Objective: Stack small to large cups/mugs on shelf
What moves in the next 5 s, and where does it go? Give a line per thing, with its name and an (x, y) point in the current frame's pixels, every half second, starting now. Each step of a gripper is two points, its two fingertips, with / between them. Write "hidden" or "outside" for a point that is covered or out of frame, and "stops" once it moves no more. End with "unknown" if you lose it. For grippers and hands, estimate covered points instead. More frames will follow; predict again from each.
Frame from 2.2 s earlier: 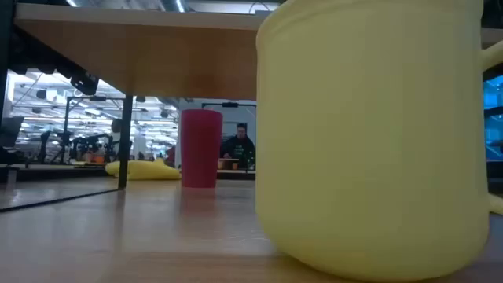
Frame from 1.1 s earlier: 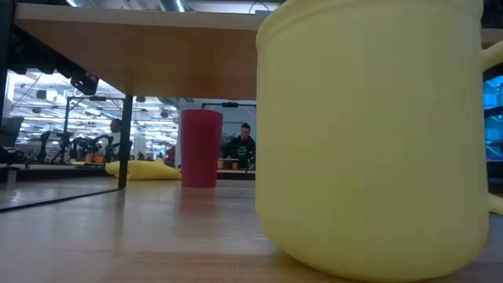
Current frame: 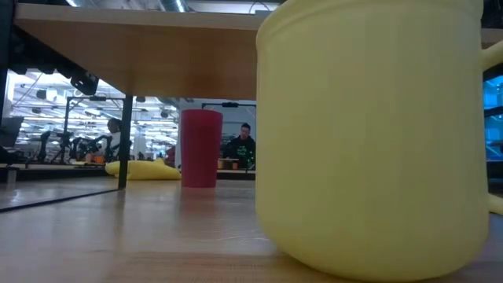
black robot gripper: (122, 83)/(138, 83) outside outside outside outside outside outside outside (116, 17)/(129, 17) (141, 45)/(163, 45) (154, 59)/(178, 59)

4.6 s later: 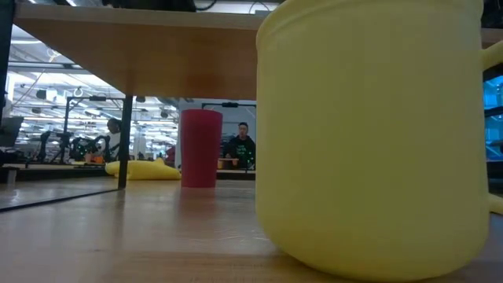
wooden shelf with black legs: (263, 72) (263, 72) (263, 72) (263, 72) (263, 72) (264, 72) (266, 72) (267, 72) (267, 72) (273, 73) (280, 73)
black robot gripper: (148, 52)/(171, 52) (155, 60)/(179, 60) (162, 69)/(187, 69) (165, 76)/(189, 76) (167, 84)/(187, 84) (175, 98)/(191, 97) (180, 111)/(192, 111) (182, 111)/(188, 112) (182, 112)/(187, 113) (183, 115)/(188, 115) (185, 118)/(189, 118)

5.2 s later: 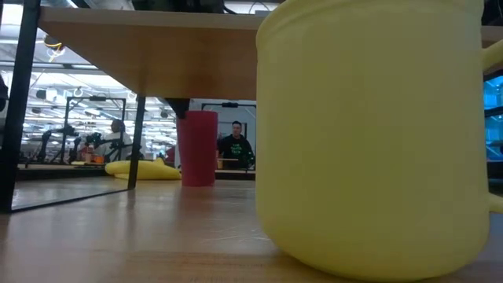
red plastic cup: (197, 148) (227, 81) (246, 11) (254, 2) (258, 2) (239, 2) (245, 2) (238, 2) stops
black robot gripper: (180, 119)/(185, 119) (205, 50)/(210, 50) outside outside outside outside outside outside outside outside outside

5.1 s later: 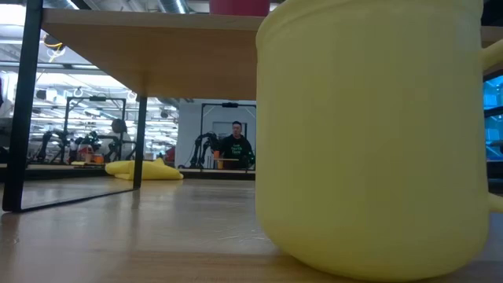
red plastic cup: (240, 2) (240, 2) (240, 2) (240, 2) (240, 2) (240, 2) (240, 2) (240, 2) (268, 1) (253, 1) (253, 1)
wooden shelf with black legs: (282, 73) (282, 73) (282, 73) (282, 73) (282, 73) (282, 73) (282, 73) (282, 73) (318, 71) (299, 69) (299, 69)

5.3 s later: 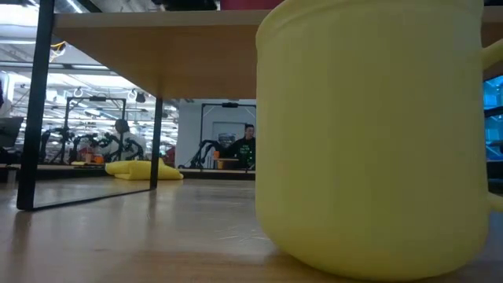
red plastic cup: (253, 1) (271, 1) hidden hidden hidden hidden hidden hidden hidden hidden hidden

